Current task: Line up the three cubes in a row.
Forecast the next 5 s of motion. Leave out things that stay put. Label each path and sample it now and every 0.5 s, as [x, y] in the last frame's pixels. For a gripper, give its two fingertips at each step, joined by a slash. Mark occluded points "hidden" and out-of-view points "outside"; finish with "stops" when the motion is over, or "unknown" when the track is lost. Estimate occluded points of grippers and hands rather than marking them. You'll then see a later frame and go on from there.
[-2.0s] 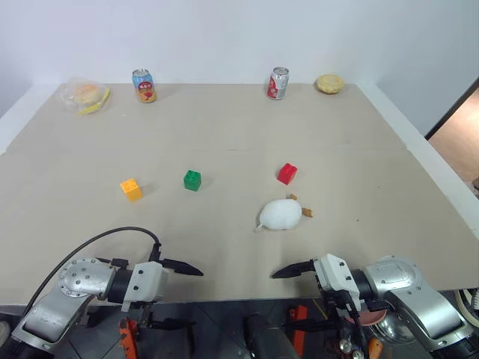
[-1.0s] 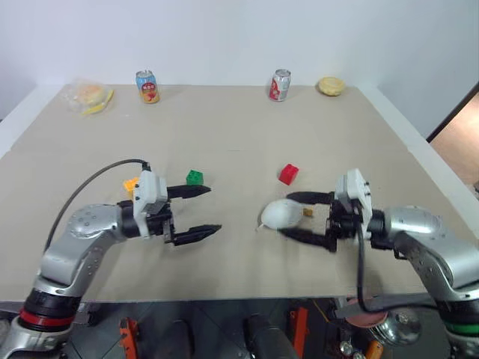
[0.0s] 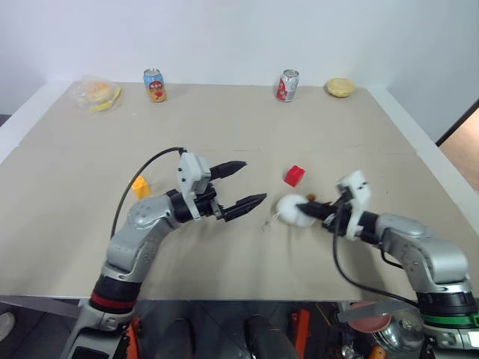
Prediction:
white plush duck toy: [298, 210] [398, 207] [419, 209] hidden [423, 212] stops
red cube: [294, 176] [293, 175] [293, 175] [293, 175] [294, 175] [294, 174] [281, 218] [278, 237] stops
left gripper: [247, 163]/[267, 194] [300, 153]/[323, 186] [287, 157]/[309, 187] [245, 160]/[268, 184] [232, 156]/[257, 179] [232, 154]/[258, 177] [228, 199]/[241, 233] [226, 219]/[234, 259] [225, 218]/[234, 257] [199, 165]/[225, 185] [187, 172]/[212, 174]
right gripper: [303, 202]/[296, 205] [395, 197]/[388, 201] [424, 188]/[402, 179] [340, 162]/[320, 170] [301, 169]/[286, 182] [295, 167]/[284, 176] [276, 207]/[275, 224] [271, 226]/[272, 245] [269, 224]/[273, 253] [267, 156]/[260, 188] [264, 153]/[249, 178]

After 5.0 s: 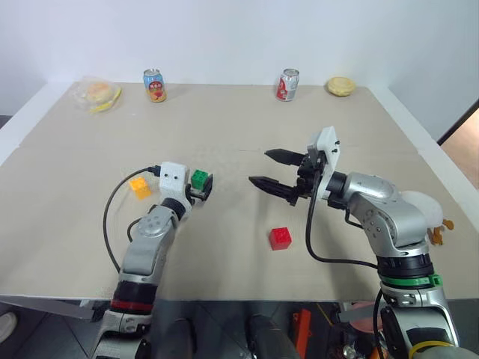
green cube: [199, 179] [210, 193] [220, 207] [231, 233] [232, 242] stops
yellow cube: [140, 188] [139, 188] [138, 188] [138, 188] [138, 188] [138, 188] [138, 188] hidden hidden [141, 186] [185, 222]
left gripper: [187, 172]/[212, 174] [201, 186]/[222, 193] [215, 200]/[232, 212] [232, 224]/[240, 244] [226, 221]/[234, 244] [214, 202]/[224, 228] [202, 183]/[213, 213] [168, 173]/[181, 196] [154, 178]/[166, 195] [141, 182]/[150, 194] [185, 214]/[191, 233]
right gripper: [264, 153]/[249, 178] [272, 167]/[261, 197] [279, 182]/[274, 216] [278, 201]/[278, 240] [276, 200]/[276, 239] [273, 190]/[273, 229] [271, 180]/[269, 219] [263, 173]/[261, 211] [261, 172]/[258, 209] [258, 171]/[254, 207] [265, 196]/[267, 238]

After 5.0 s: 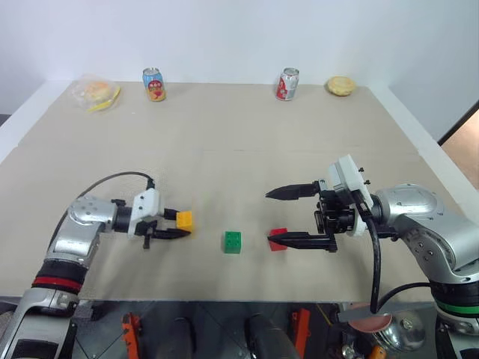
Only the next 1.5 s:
yellow cube: [185, 222] [194, 238] [186, 239] [186, 239]
left gripper: [185, 214]/[191, 233] [194, 229]/[198, 249] [186, 230]/[190, 251] [189, 229]/[188, 260]

